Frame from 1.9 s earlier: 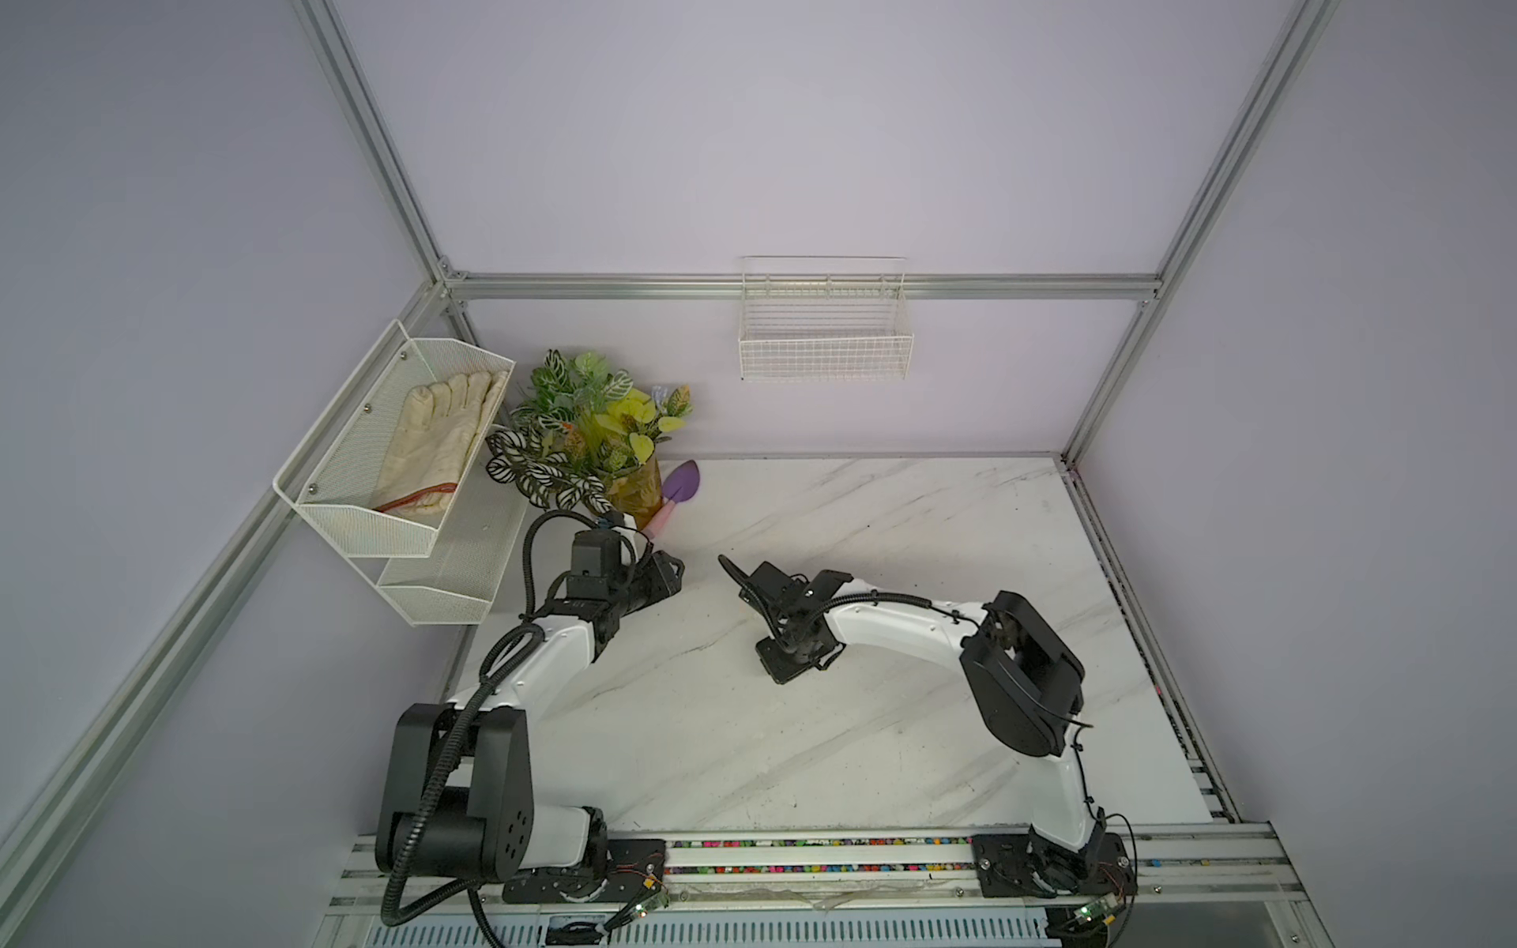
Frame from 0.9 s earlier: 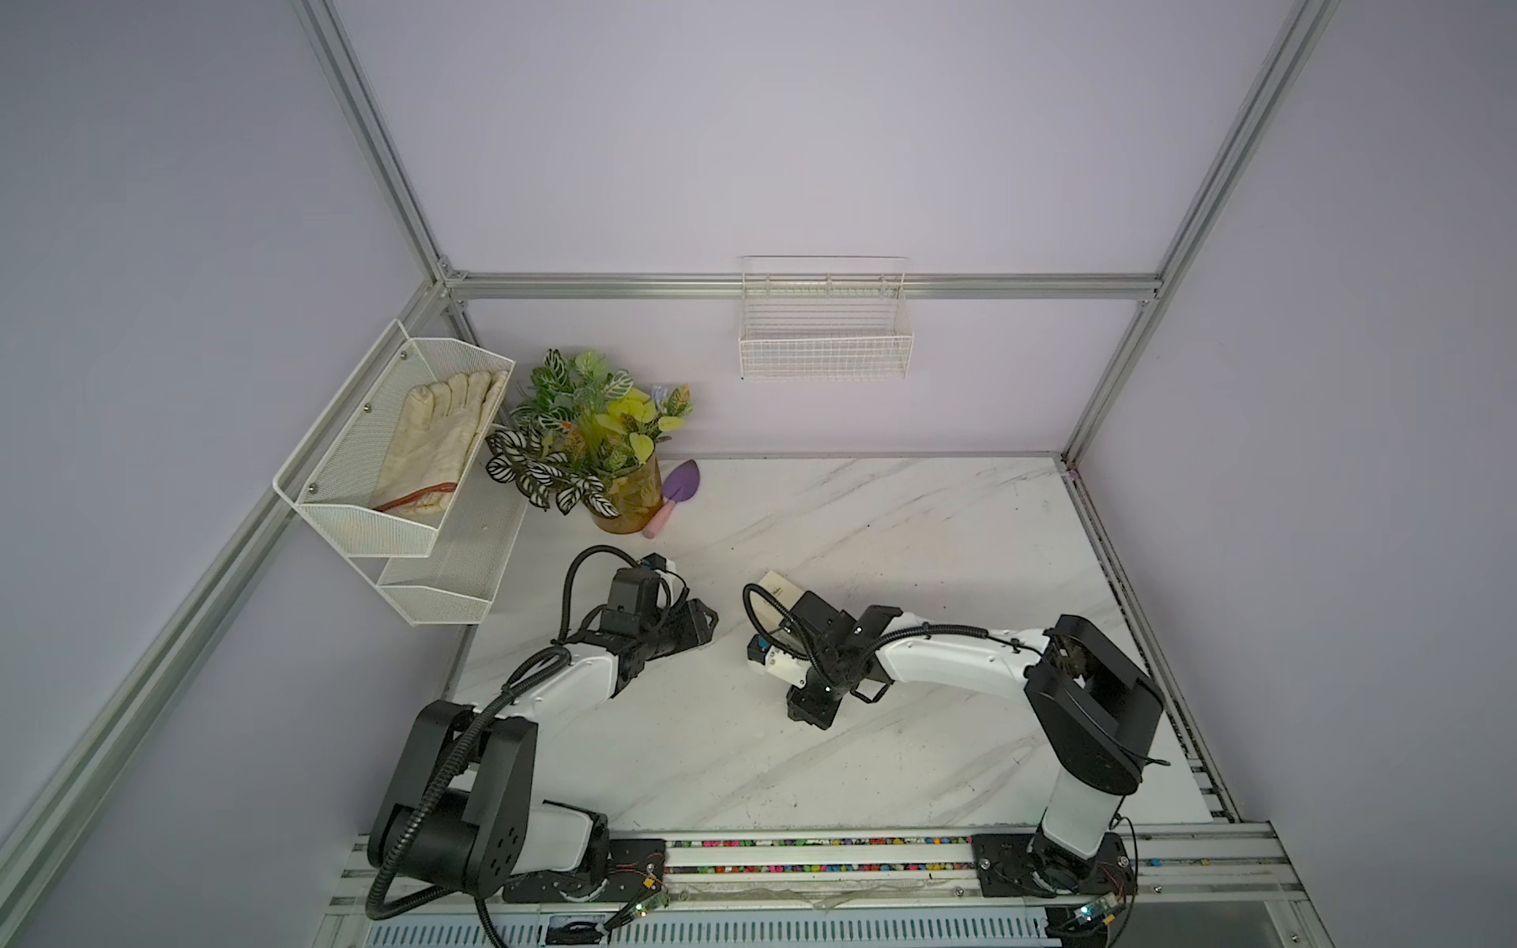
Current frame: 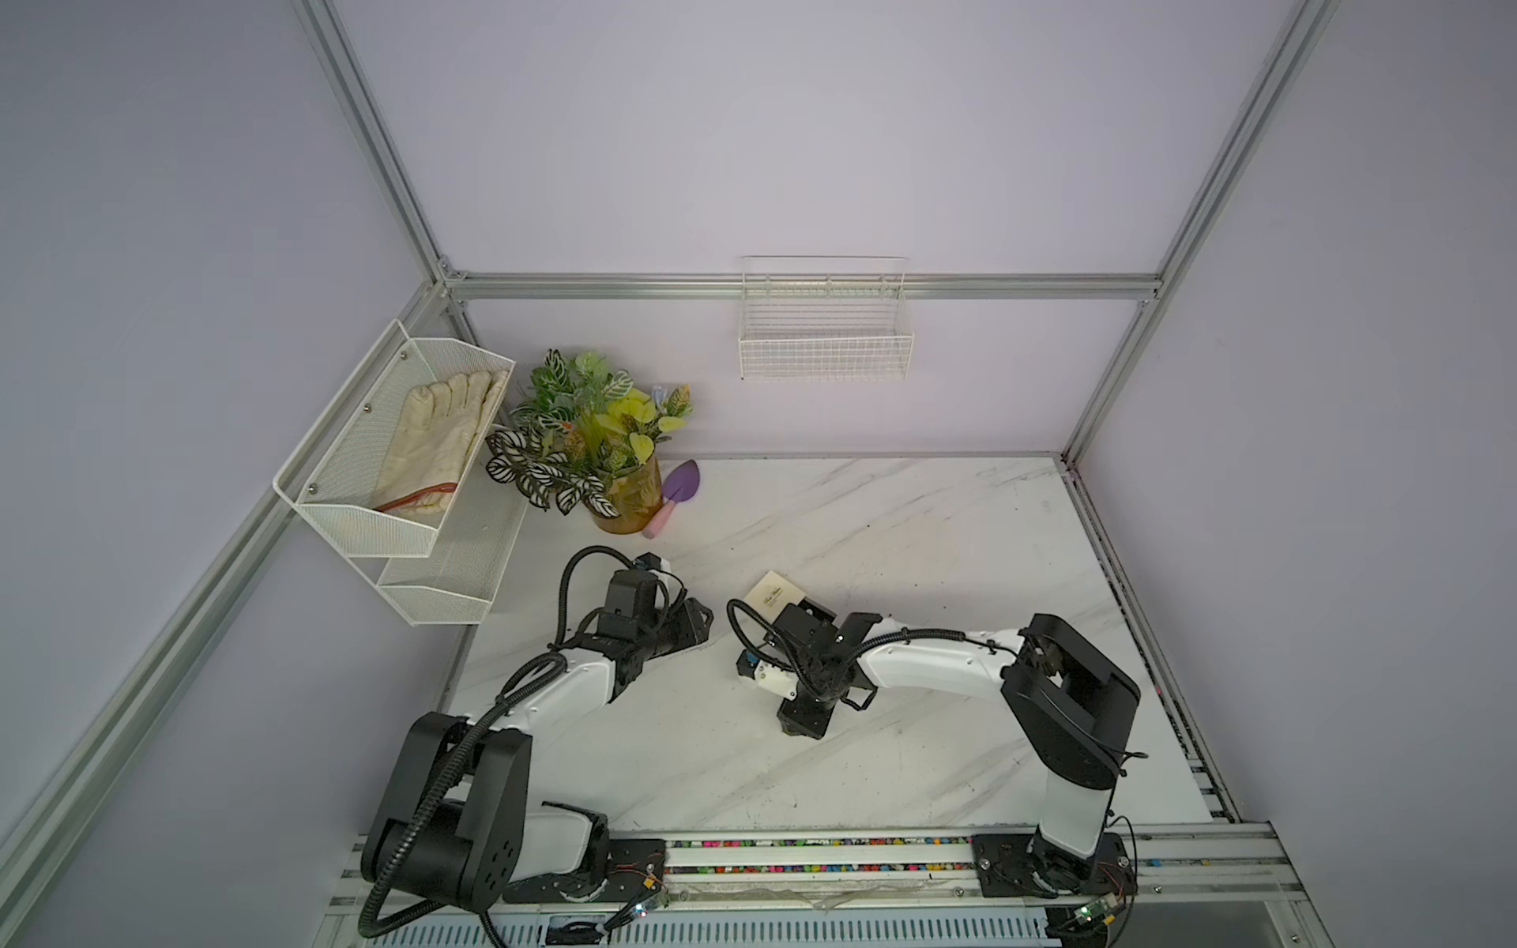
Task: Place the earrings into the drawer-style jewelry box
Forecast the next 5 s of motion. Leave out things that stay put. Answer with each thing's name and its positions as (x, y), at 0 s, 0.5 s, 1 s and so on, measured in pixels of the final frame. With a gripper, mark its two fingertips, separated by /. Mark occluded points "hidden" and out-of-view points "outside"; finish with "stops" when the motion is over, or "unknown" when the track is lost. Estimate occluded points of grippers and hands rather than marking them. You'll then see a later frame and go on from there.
robot's left gripper: (686, 624)/(711, 615) (687, 624)/(712, 615) (688, 625)/(713, 616) (686, 615)/(711, 606) (684, 605)/(713, 595) (668, 609)/(698, 596) stops
robot's right gripper: (787, 733)/(795, 715) (789, 733)/(796, 717) (790, 736)/(800, 715) (794, 691)/(814, 685) (797, 696)/(818, 679) (795, 730)/(805, 701) (795, 739)/(801, 711) (791, 733)/(795, 711) stops

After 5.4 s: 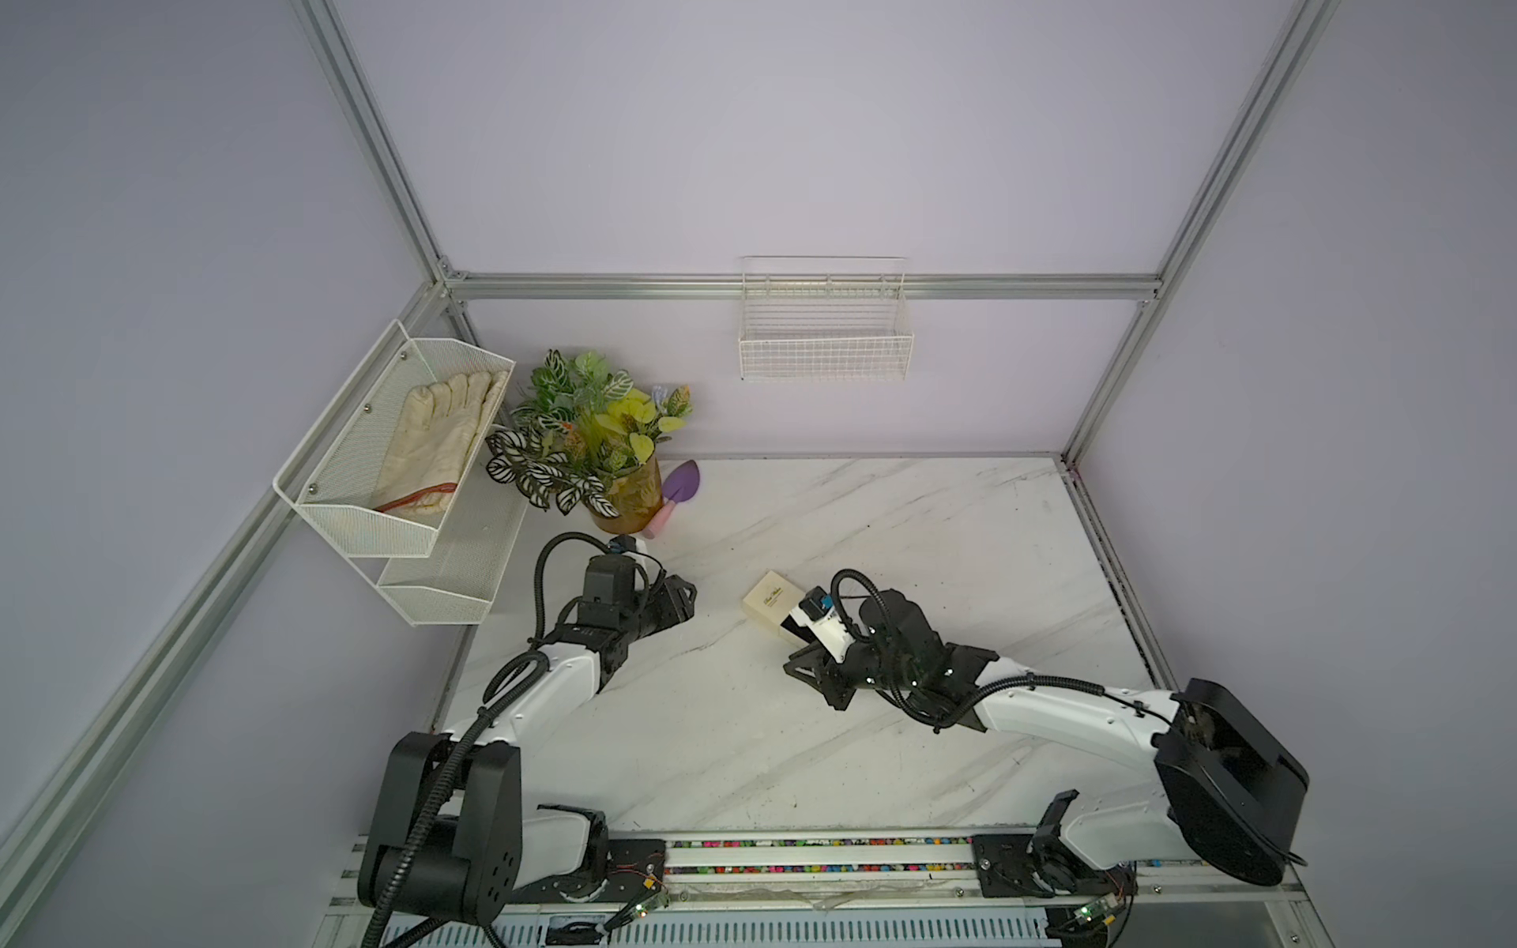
robot's left gripper: (665, 602)/(695, 590) (708, 589)/(739, 582) (725, 578)/(758, 571) (732, 590)/(761, 584) stops
robot's right gripper: (786, 668)/(791, 663) (810, 626)/(817, 625) (821, 621)/(828, 621) (818, 628)/(826, 627) (808, 626)/(815, 625) stops

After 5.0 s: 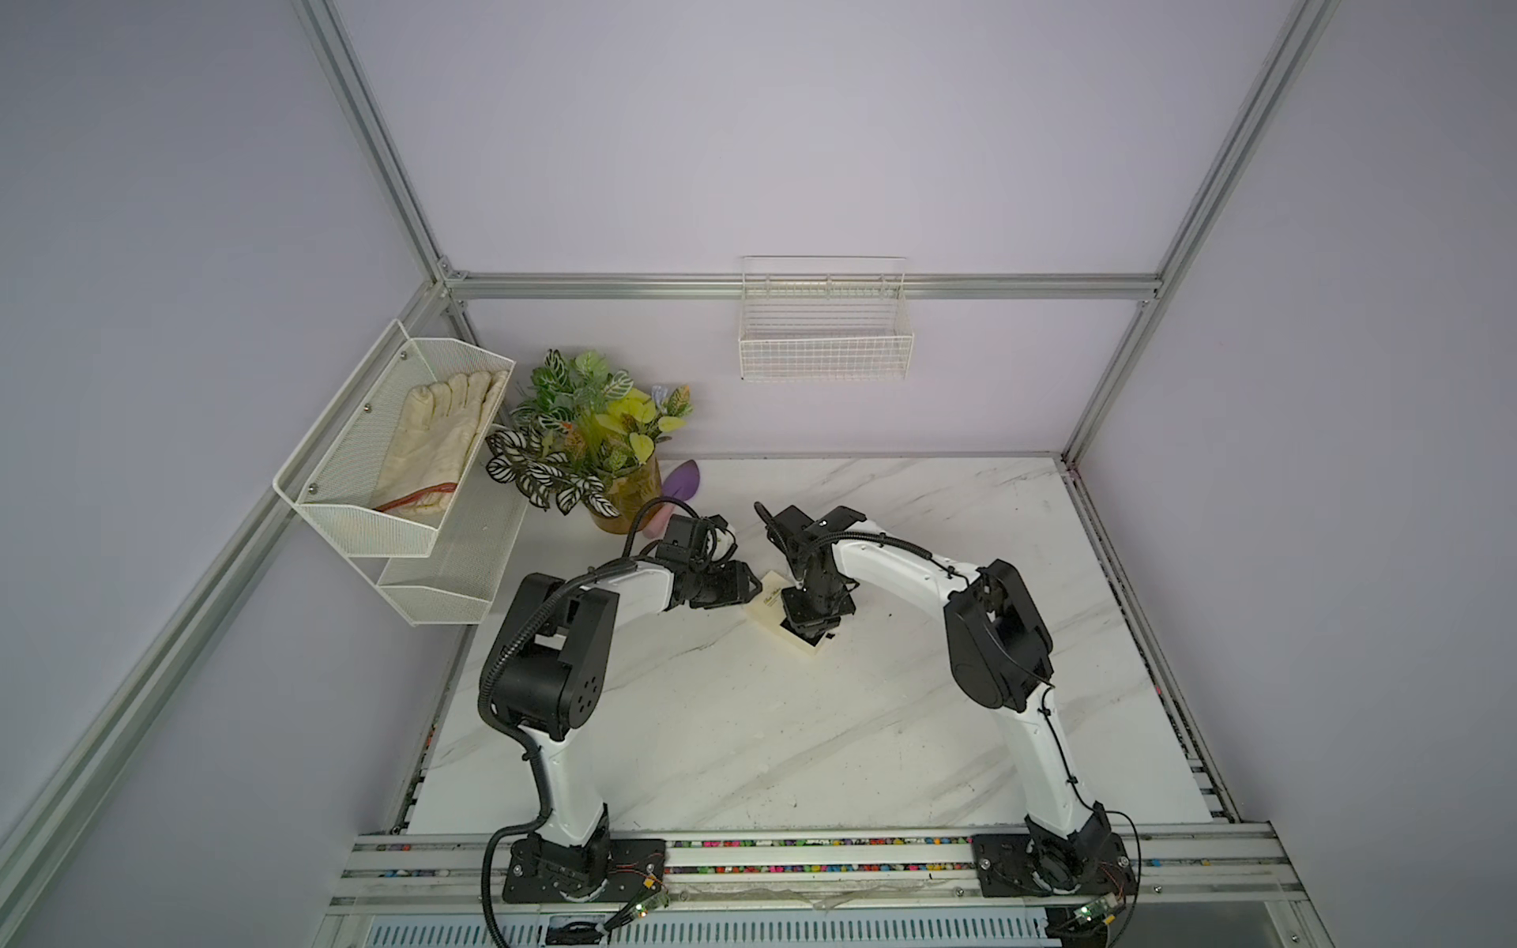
robot's right gripper: (804, 636)/(811, 634) (800, 630)/(807, 629) (800, 633)/(807, 631) (798, 633)/(805, 631) (793, 633)/(809, 630) (802, 621)/(820, 618) (848, 631)/(858, 632) (838, 636)/(848, 637) (829, 629)/(839, 630) (821, 621)/(829, 623) (813, 616)/(822, 619)

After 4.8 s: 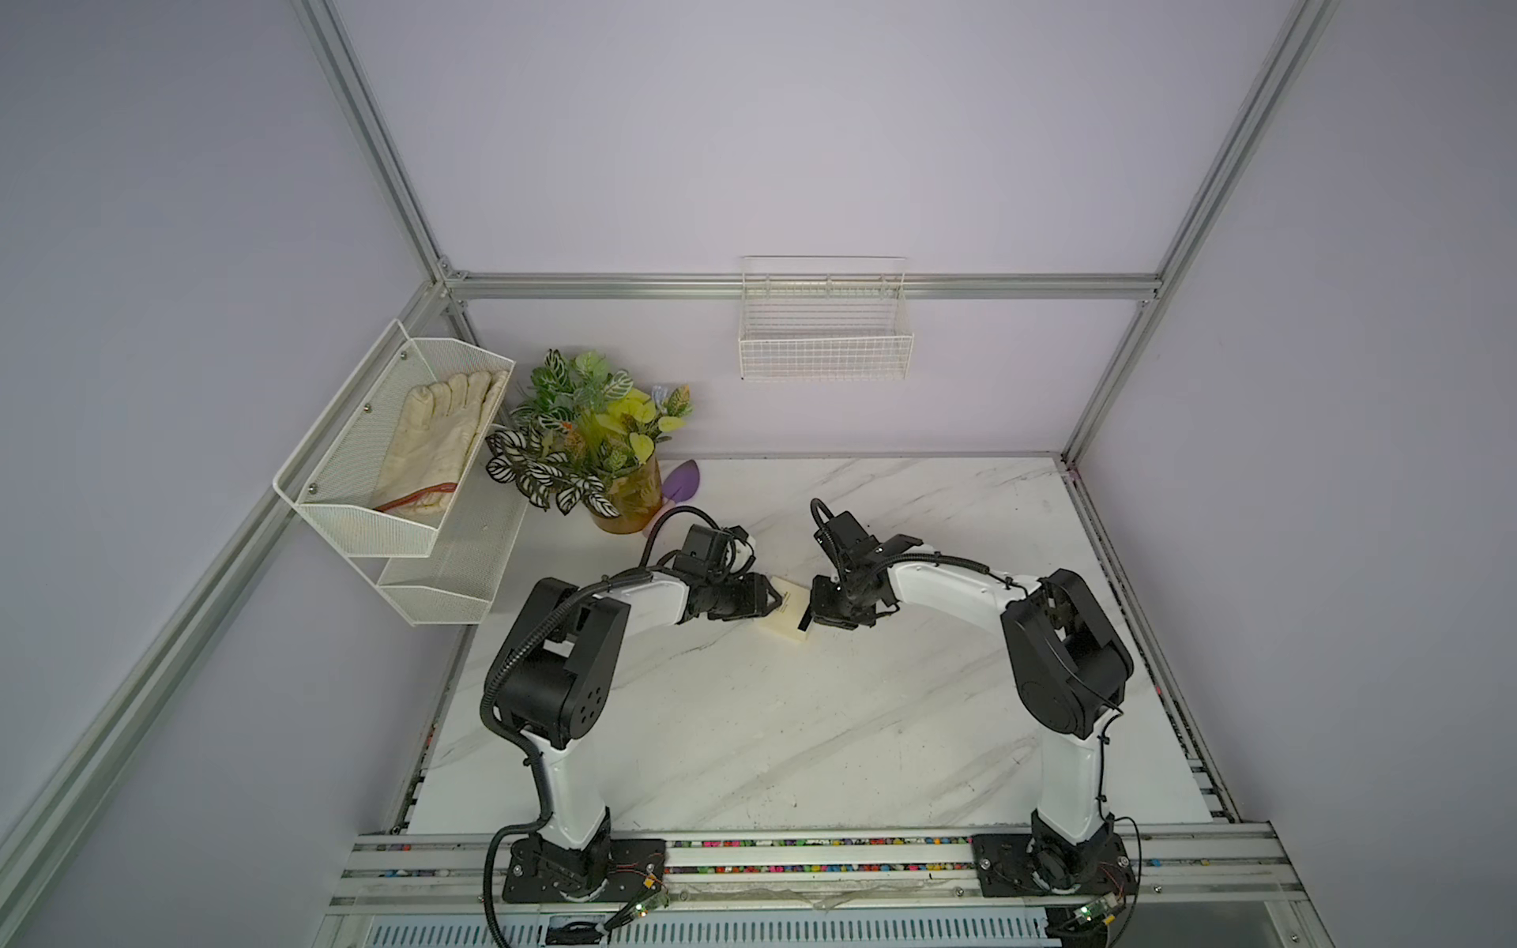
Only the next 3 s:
robot's left gripper: (762, 605)/(782, 602) (765, 611)/(785, 608) (738, 593)/(780, 588) (605, 565)/(668, 545) (561, 621)/(625, 613) (561, 604)/(623, 599) (582, 596)/(641, 594)
robot's right gripper: (816, 619)/(825, 620) (809, 612)/(817, 615) (837, 624)/(856, 627) (907, 567)/(958, 579) (951, 577)/(1010, 585) (956, 567)/(1011, 572) (954, 565)/(1008, 569)

